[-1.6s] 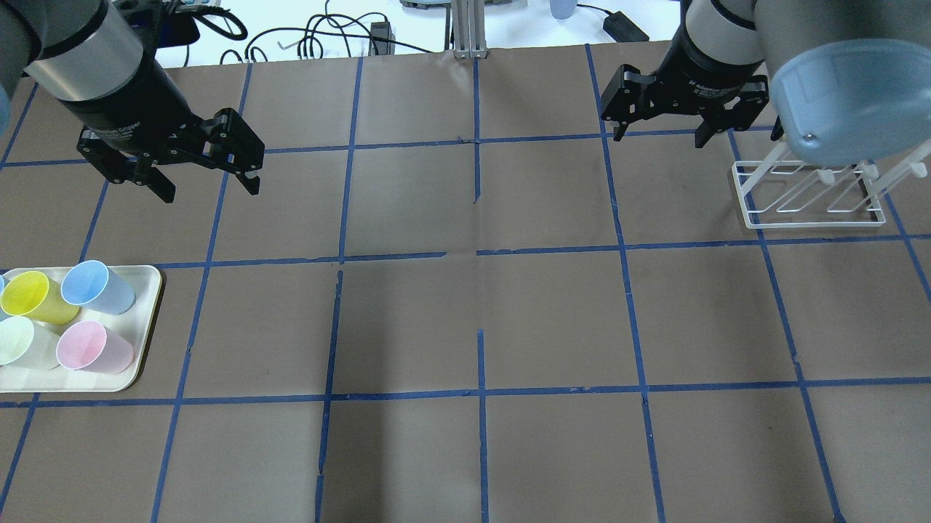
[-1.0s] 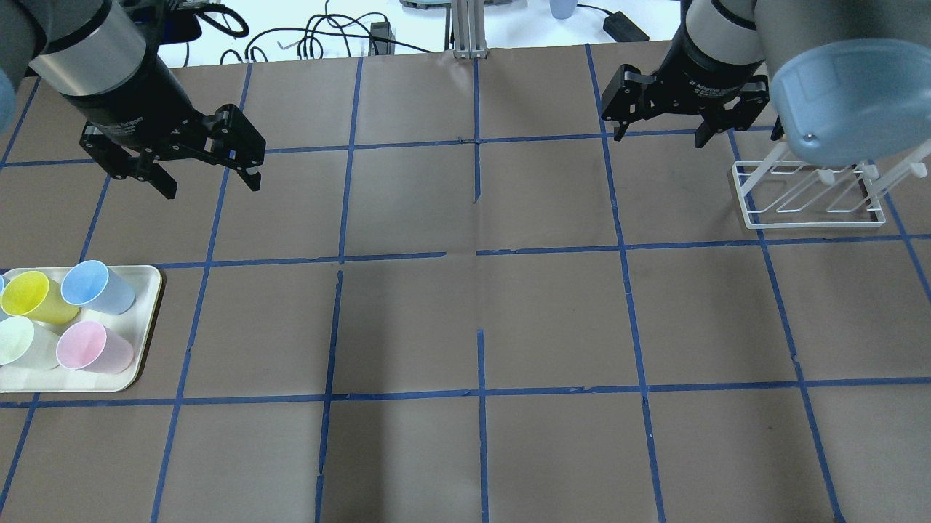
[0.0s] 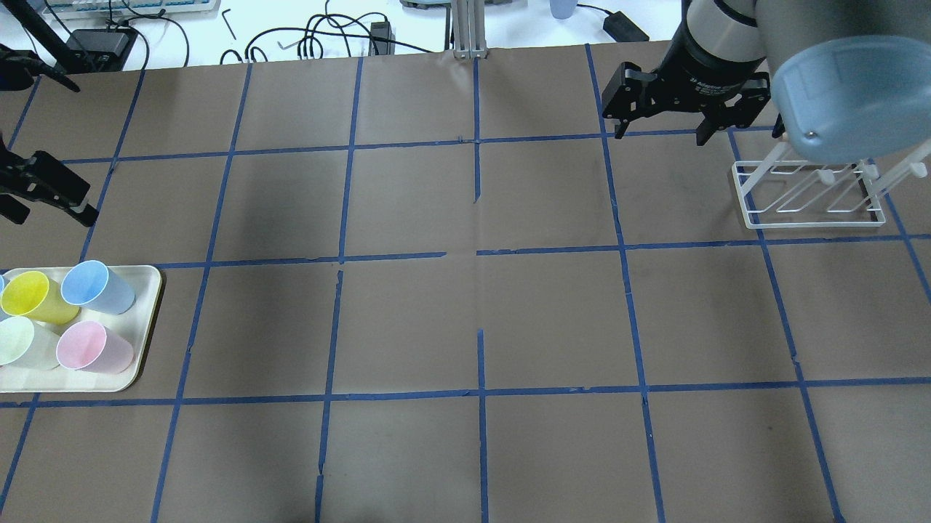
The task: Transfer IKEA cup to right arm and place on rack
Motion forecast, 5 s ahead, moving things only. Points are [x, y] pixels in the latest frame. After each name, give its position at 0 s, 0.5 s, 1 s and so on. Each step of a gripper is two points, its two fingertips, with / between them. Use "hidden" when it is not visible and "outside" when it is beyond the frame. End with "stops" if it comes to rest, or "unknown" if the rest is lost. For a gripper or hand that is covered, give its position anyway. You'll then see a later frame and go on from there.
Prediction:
light blue plastic cup: [97, 288] [97, 288] [97, 288] [97, 288] [97, 287] [96, 286] [94, 284] [109, 274] [193, 226] [276, 179] [368, 140]
robot's left gripper: [26, 217]/[91, 219] [6, 239]/[55, 249] [22, 255]/[64, 270] [34, 262]/[75, 276] [46, 268]/[82, 281] [59, 273]/[84, 282] [75, 280]/[86, 283] [74, 276]/[75, 276] [110, 214]/[111, 214] [249, 174]/[250, 174] [357, 160]/[357, 159]
robot's right gripper: [620, 132]/[696, 139] [620, 131]/[696, 138] [620, 131]/[697, 138] [620, 132]/[697, 138] [621, 132]/[697, 139] [621, 133]/[697, 140] [620, 132]/[697, 139] [621, 130]/[697, 137] [627, 131]/[703, 139] [669, 132]/[745, 151] [698, 134]/[762, 176]

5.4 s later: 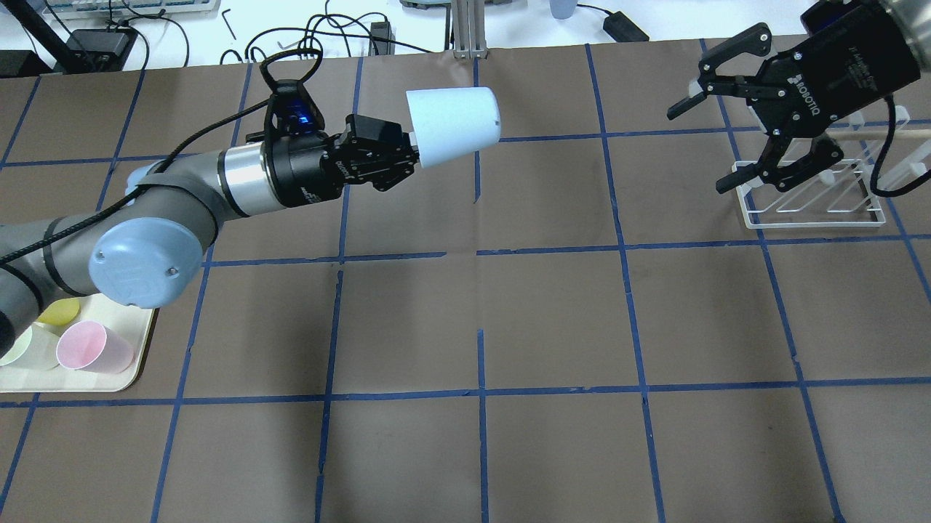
light blue plastic cup: [452, 123] [542, 121] [583, 122] [589, 117] [589, 114] [589, 112] [589, 110] [591, 108] [592, 105] [593, 102] [613, 91]
robot's left gripper: [450, 142]/[450, 141] [548, 140]/[548, 138] [582, 144]/[582, 143] [589, 140]/[589, 139] [590, 132]/[589, 131] [590, 132]/[589, 131] [590, 132]/[589, 131] [591, 131]/[591, 130] [594, 134]/[591, 126] [588, 138]/[576, 109] [545, 140]/[534, 106]
robot's right gripper: [674, 121]/[722, 187] [638, 66]/[664, 157] [633, 29]/[649, 128] [633, 31]/[649, 136] [629, 38]/[646, 148] [605, 51]/[627, 159] [603, 48]/[624, 155] [603, 47]/[623, 151] [598, 61]/[613, 137] [600, 57]/[614, 134] [617, 44]/[630, 120]

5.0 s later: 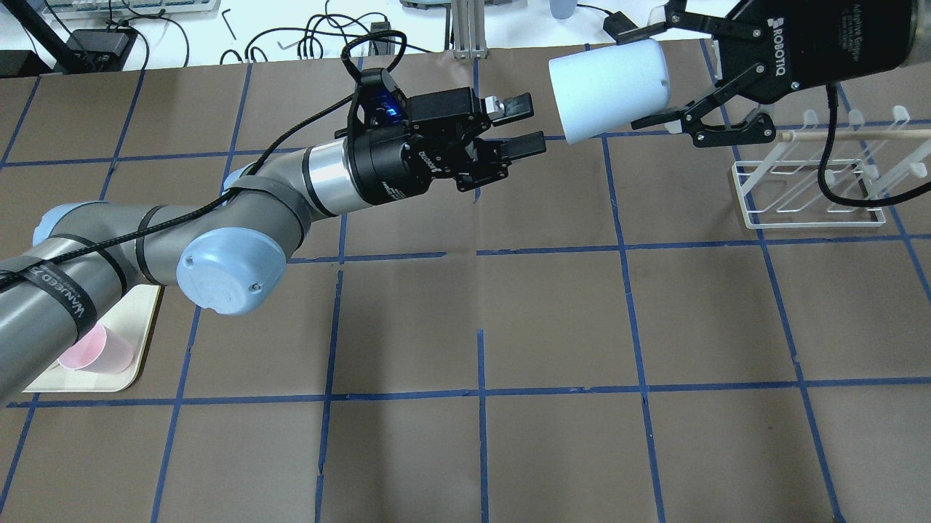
light blue plastic cup: [610, 89] [648, 116] [711, 147] [771, 161] [816, 153] [831, 149] [834, 160] [835, 170] [819, 182] [813, 194] [814, 196]
robot's left gripper: [548, 139]/[536, 105] [502, 174]/[503, 146] [412, 202]/[428, 182] [299, 199]/[337, 192] [205, 186]/[267, 190] [197, 184]/[272, 188] [186, 177]/[260, 178] [175, 180]/[248, 178] [184, 178]/[257, 177] [189, 173]/[263, 175] [187, 165]/[260, 167]
robot's right gripper: [614, 45]/[627, 122] [647, 68]/[668, 132] [700, 113]/[738, 152] [753, 138]/[801, 158] [801, 130]/[854, 136] [815, 130]/[867, 131] [829, 143]/[879, 145] [817, 153]/[864, 156] [803, 165]/[848, 167] [797, 157]/[859, 160] [828, 127]/[900, 130]

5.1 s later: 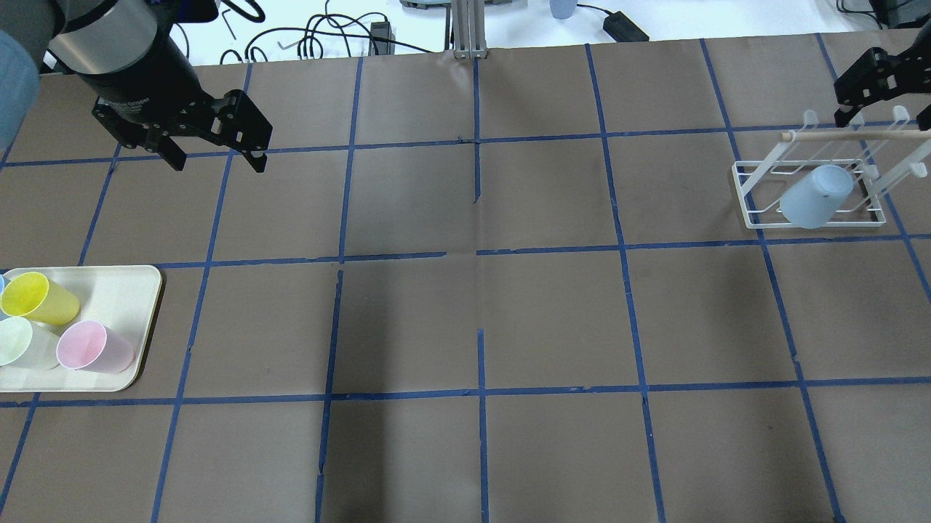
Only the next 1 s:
robot's right gripper: [839, 121]/[914, 125] [854, 124]/outside [708, 128]/[792, 128]

